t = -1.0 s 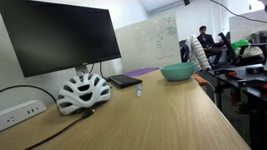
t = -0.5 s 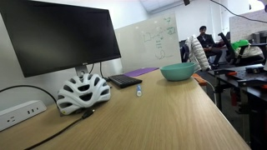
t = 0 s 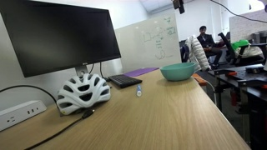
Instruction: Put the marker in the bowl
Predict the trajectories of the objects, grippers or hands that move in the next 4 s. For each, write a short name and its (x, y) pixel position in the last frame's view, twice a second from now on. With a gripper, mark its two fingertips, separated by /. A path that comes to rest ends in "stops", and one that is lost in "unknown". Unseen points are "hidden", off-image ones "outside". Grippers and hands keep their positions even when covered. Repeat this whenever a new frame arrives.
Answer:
blue and white marker: (139, 90) (139, 90) (139, 90) (139, 90) (138, 89) (138, 88) (148, 67) (174, 58) (188, 67)
gripper: (182, 13)/(177, 8) (165, 46)/(152, 47) (153, 69)/(136, 72) (148, 82)/(129, 86) (146, 90)/(135, 93) (141, 90)/(137, 91) (151, 67)/(148, 69) (177, 50)/(174, 51) (187, 44)/(177, 47)

